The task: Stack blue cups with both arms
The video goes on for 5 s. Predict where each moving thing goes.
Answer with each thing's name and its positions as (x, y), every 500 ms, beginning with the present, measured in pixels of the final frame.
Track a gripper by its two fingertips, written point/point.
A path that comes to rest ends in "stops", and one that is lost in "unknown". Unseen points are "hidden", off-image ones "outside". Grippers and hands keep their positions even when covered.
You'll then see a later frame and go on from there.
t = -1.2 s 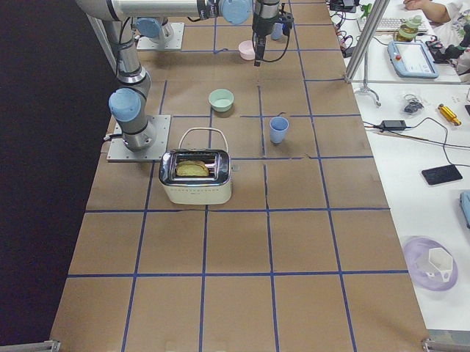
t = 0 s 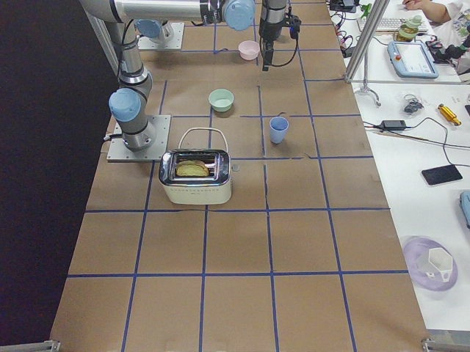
blue cup: (278, 130) (278, 130) (278, 130) (278, 130) (278, 130) (277, 131) (276, 111) (275, 92) (275, 89) (276, 86) (279, 77)
blue cup: hidden hidden hidden hidden (276, 29) (278, 28) hidden hidden hidden hidden (283, 70)
right gripper: (265, 71)/(265, 67) (282, 96)/(282, 91) (293, 118)/(294, 113) (288, 130)/(289, 124) (283, 140)/(283, 133) (278, 136)/(278, 133) (278, 117)/(278, 114) (278, 98)/(278, 94) (278, 95)/(278, 91) (279, 92)/(279, 88) (282, 82)/(282, 78)
left gripper: outside outside (280, 17)/(280, 13) (279, 25)/(279, 21) (278, 33)/(278, 29) (280, 30)/(280, 27) outside outside outside outside outside

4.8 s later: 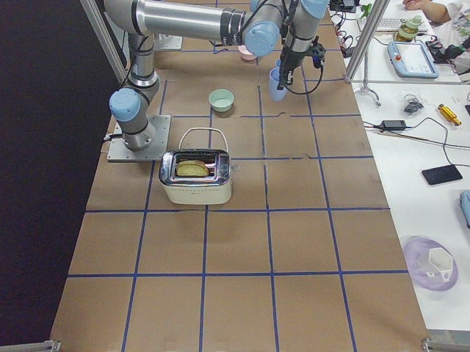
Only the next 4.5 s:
blue cup: (278, 84) (282, 66) (284, 50) (285, 47) (283, 58) (283, 64) stops
right gripper: (281, 90)/(281, 86) (284, 69)/(284, 66) (284, 52)/(284, 49) (283, 49)/(283, 45) (282, 58)/(282, 55) (283, 63)/(283, 59) (282, 61)/(282, 56) (270, 64)/(271, 60) (259, 68)/(259, 63) (252, 70)/(253, 65)

